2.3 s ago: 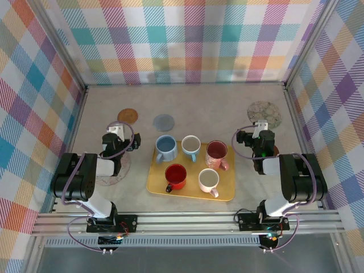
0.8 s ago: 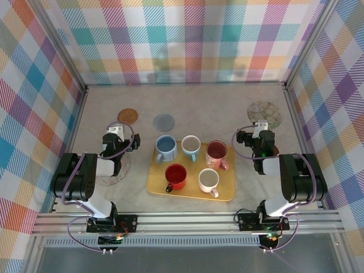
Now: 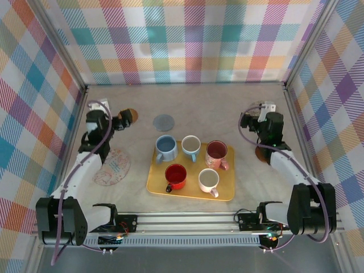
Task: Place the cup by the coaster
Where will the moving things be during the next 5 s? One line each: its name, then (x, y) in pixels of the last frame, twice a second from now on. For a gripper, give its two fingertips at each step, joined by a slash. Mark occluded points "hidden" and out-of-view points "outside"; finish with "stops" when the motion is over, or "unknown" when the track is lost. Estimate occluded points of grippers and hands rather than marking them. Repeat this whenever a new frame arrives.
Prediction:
grey round coaster: (164, 122) (164, 122) (164, 122) (175, 122) (183, 122) stops
dark brown wooden coaster: (267, 152) (267, 152) (267, 152) (267, 152) (267, 152) (267, 152) (267, 152) (267, 152) (262, 148) (253, 141) (235, 129)
robot's left gripper: (107, 115)/(127, 111) (121, 106)/(128, 104) (157, 121)/(157, 121) (171, 117)/(171, 117) (186, 119)/(186, 119) (185, 105)/(188, 105) (162, 107)/(176, 107) (150, 119)/(168, 119) (151, 122)/(169, 121) (151, 123)/(169, 121) (148, 122)/(166, 119)
robot's right gripper: (245, 114)/(266, 115) (236, 109)/(255, 109) (229, 117)/(247, 117) (229, 116)/(248, 117) (230, 117)/(248, 117) (242, 120)/(260, 122) (269, 137)/(273, 139) (271, 148)/(272, 148) (264, 149)/(265, 150) (250, 139)/(251, 140) (232, 127)/(233, 127)

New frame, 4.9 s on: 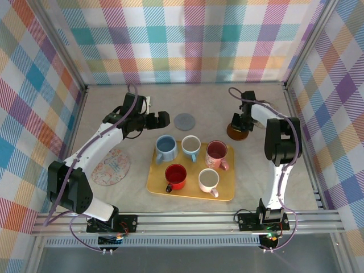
dark brown wooden coaster: (238, 131) (225, 124) (220, 123) (215, 123) (210, 122) stops
robot's left gripper: (148, 122)/(167, 119) (146, 125)/(164, 121) (142, 126)/(161, 122) (143, 126)/(162, 121) (142, 126)/(161, 122) (142, 125)/(161, 121) (144, 112)/(163, 108) (134, 103)/(150, 100) (134, 110)/(134, 110) (125, 111)/(125, 111) (127, 113)/(127, 113)
robot's right gripper: (236, 129)/(236, 129) (223, 123)/(223, 123) (212, 120)/(213, 120) (209, 120)/(210, 120) (208, 121)/(209, 121) (208, 121)/(209, 122) (206, 110)/(213, 112) (209, 117)/(225, 120) (216, 127)/(234, 126) (215, 129)/(232, 128) (214, 129)/(232, 129)

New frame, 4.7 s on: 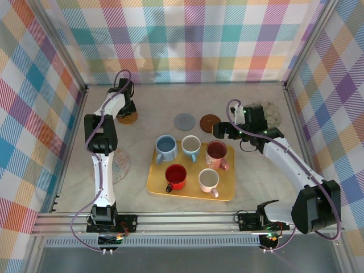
tan woven coaster: (127, 117) (129, 116) (147, 119) (156, 122) stops
robot's left gripper: (125, 114)/(125, 114) (129, 114)/(129, 114) (146, 117)/(146, 117) (156, 119)/(156, 119) (159, 120)/(159, 119) (158, 119)/(159, 119) (157, 115)/(161, 115) (145, 101)/(159, 99) (125, 122)/(146, 118) (116, 150)/(137, 146) (115, 167)/(132, 161)
robot's right gripper: (215, 129)/(232, 129) (214, 129)/(231, 129) (214, 129)/(232, 129) (215, 131)/(232, 129) (215, 131)/(232, 130) (215, 131)/(232, 130) (215, 131)/(233, 130) (211, 130)/(228, 125) (197, 138)/(210, 126) (190, 145)/(200, 131) (187, 146)/(197, 132)

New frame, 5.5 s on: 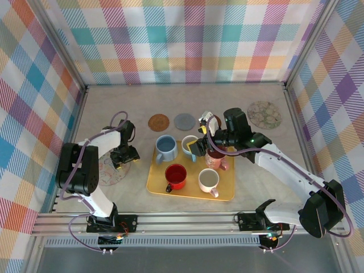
large pink patterned coaster: (110, 167) (111, 166) (111, 165) (113, 159) (118, 146) (123, 132) (126, 127) stops
robot's left gripper: (120, 166)/(133, 161) (124, 164)/(131, 161) (125, 164)/(128, 162) (128, 148)/(128, 148) (132, 133)/(133, 133) (134, 123)/(134, 123) (136, 121)/(136, 121) (136, 118)/(136, 118) (136, 118)/(139, 117) (134, 118)/(141, 114) (133, 111)/(145, 104)

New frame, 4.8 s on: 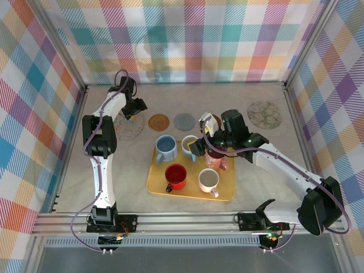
robot's left gripper: (133, 116)/(143, 110) (132, 104)/(148, 96) (141, 110)/(159, 109) (150, 113)/(166, 118) (152, 122)/(169, 128) (150, 122)/(168, 128) stops
robot's right gripper: (189, 145)/(201, 132) (188, 139)/(201, 126) (194, 125)/(212, 115) (219, 114)/(238, 111) (240, 116)/(256, 118) (248, 114)/(260, 117) (249, 114)/(258, 117) (250, 117)/(259, 119) (252, 118)/(257, 119) (252, 120)/(255, 120) (247, 119)/(257, 121)

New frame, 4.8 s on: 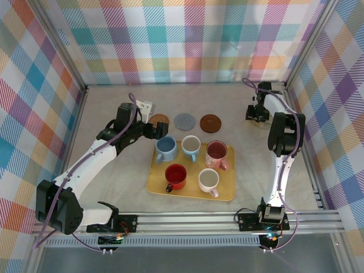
large green floral coaster: (265, 115) (265, 115) (265, 115) (267, 115) (266, 115) (254, 121) (251, 122) (249, 123) (248, 123) stops
robot's right gripper: (249, 120)/(256, 121) (247, 118)/(258, 120) (250, 119)/(258, 120) (254, 120)/(256, 120) (253, 120)/(253, 120) (243, 125)/(243, 125) (240, 127)/(240, 127) (237, 128)/(238, 128) (235, 128)/(235, 128) stops

